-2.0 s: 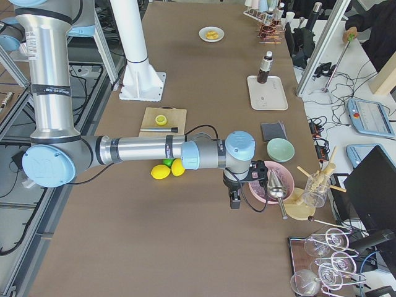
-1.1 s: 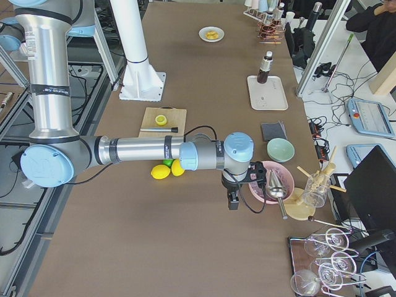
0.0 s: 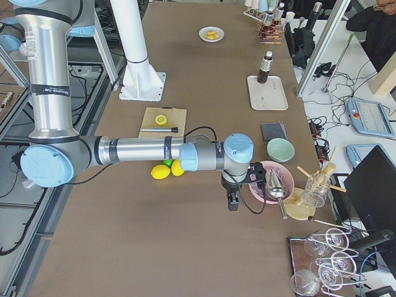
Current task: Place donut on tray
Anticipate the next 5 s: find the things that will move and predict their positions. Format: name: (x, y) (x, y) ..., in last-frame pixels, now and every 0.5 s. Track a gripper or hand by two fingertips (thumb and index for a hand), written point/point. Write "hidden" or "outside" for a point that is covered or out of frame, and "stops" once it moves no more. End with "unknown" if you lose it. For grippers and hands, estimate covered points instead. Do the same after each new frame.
hand on the left: (384, 7)/(390, 4) (384, 7)/(390, 4) (384, 6)/(389, 4) (382, 7)/(387, 5) (367, 16)/(367, 18) (353, 25)/(347, 31) (353, 30)/(347, 36) (353, 35)/(346, 41) (351, 33)/(345, 38) (349, 27)/(343, 31) (347, 21)/(341, 23)
robot's left gripper: outside/(220, 1) outside/(222, 2) outside/(224, 4) (226, 5)/(224, 10) (221, 20)/(219, 24) (220, 26)/(219, 29) (226, 20)/(225, 23) (229, 11)/(228, 14) (226, 12)/(225, 15) (221, 20)/(220, 23) (211, 22)/(210, 24)
robot's right gripper: (228, 185)/(231, 207) (229, 185)/(231, 206) (231, 182)/(234, 203) (235, 175)/(238, 195) (235, 167)/(238, 186) (237, 164)/(240, 183) (226, 172)/(229, 192) (216, 188)/(218, 209) (214, 188)/(216, 209) (215, 182)/(216, 204) (215, 179)/(215, 200)

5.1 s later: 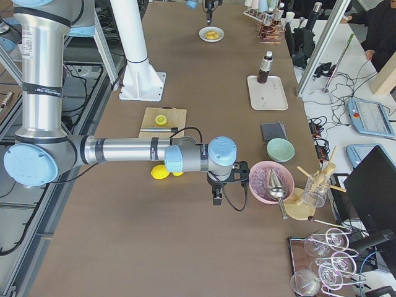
white plate: (212, 34) (212, 34) (212, 34) (211, 35) (212, 33) (216, 30) (219, 38) (223, 45) (224, 52) (221, 56) (218, 61)
yellow twisted donut: (212, 35) (212, 35) (212, 35) (211, 36) (212, 34) (216, 30) (220, 38) (224, 45) (226, 50) hidden hidden
hand on the left: (346, 19)/(341, 21) (346, 19)/(341, 21) (345, 19)/(341, 21) (347, 16)/(343, 19) (349, 20)/(345, 24) (353, 35)/(347, 42) stops
robot's left gripper: (210, 23)/(208, 25) (209, 25)/(207, 27) (212, 27)/(210, 29) (212, 29)/(212, 29) (210, 29)/(210, 29) (219, 25)/(219, 25) (228, 33)/(228, 33) (227, 38)/(227, 38) (219, 45)/(219, 45) (213, 52)/(213, 52) (213, 54)/(213, 55)
robot's right gripper: (215, 179)/(216, 200) (216, 177)/(217, 198) (216, 176)/(218, 197) (217, 176)/(218, 197) (217, 174)/(218, 196) (221, 163)/(222, 183) (229, 141)/(232, 160) (237, 122)/(240, 139) (238, 109)/(241, 125) (231, 76)/(232, 90) (222, 66)/(224, 81)

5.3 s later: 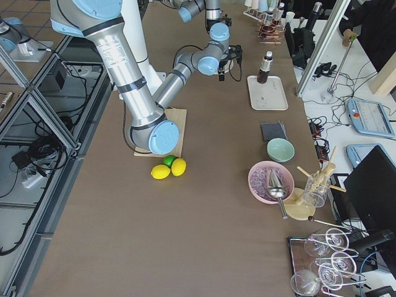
white plate: (217, 63) (217, 64) (218, 64) (219, 65) (219, 65) (220, 64) (221, 64) (223, 67) (225, 72) (234, 86) (249, 87)
yellow twisted donut: hidden hidden hidden hidden hidden hidden (225, 64) (226, 66) (229, 71) (238, 86) (252, 87)
robot's left gripper: (213, 54)/(213, 55) (212, 55)/(213, 55) (214, 57)/(214, 57) (214, 56)/(214, 57) (214, 56)/(214, 57) (215, 56)/(215, 56) (214, 53)/(216, 55) (213, 52)/(216, 54) (215, 51)/(218, 54) (221, 46)/(224, 48) (227, 33)/(229, 35)
robot's right gripper: (220, 66)/(222, 80) (220, 68)/(220, 81) (221, 72)/(221, 78) (221, 74)/(221, 77) (221, 75)/(222, 75) (221, 73)/(222, 74) (222, 73)/(222, 74) (224, 76)/(224, 77) (225, 81)/(225, 81) (235, 96)/(235, 97) (255, 100)/(255, 101)

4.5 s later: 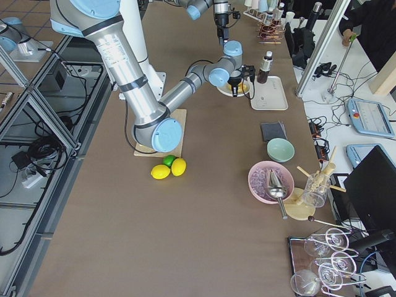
white plate: (233, 86) (249, 87) (264, 88) (266, 90) (266, 93) stops
yellow twisted donut: (237, 86) (252, 87) (266, 88) (268, 90) stops
robot's left gripper: (220, 46)/(224, 48) (226, 33)/(229, 35) (229, 18)/(229, 21) (229, 7)/(229, 12) (231, 5)/(230, 9) (232, 2)/(231, 6) outside outside outside outside outside
robot's right gripper: (234, 95)/(234, 96) (255, 100)/(255, 101) (266, 98)/(266, 99) (267, 102)/(267, 103) (267, 101)/(267, 102) (272, 104)/(274, 113) (257, 133)/(261, 145) (233, 179)/(238, 197) (218, 195)/(220, 215) (214, 195)/(213, 218) (222, 188)/(220, 212)

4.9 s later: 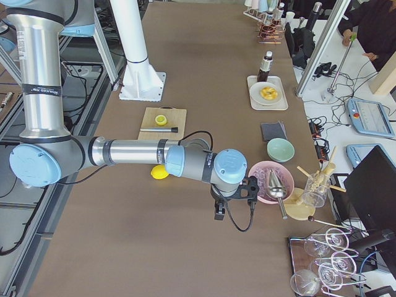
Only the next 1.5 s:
robot's right gripper: (220, 190)/(218, 213) (223, 186)/(222, 209) (224, 184)/(224, 207) (226, 183)/(226, 206)

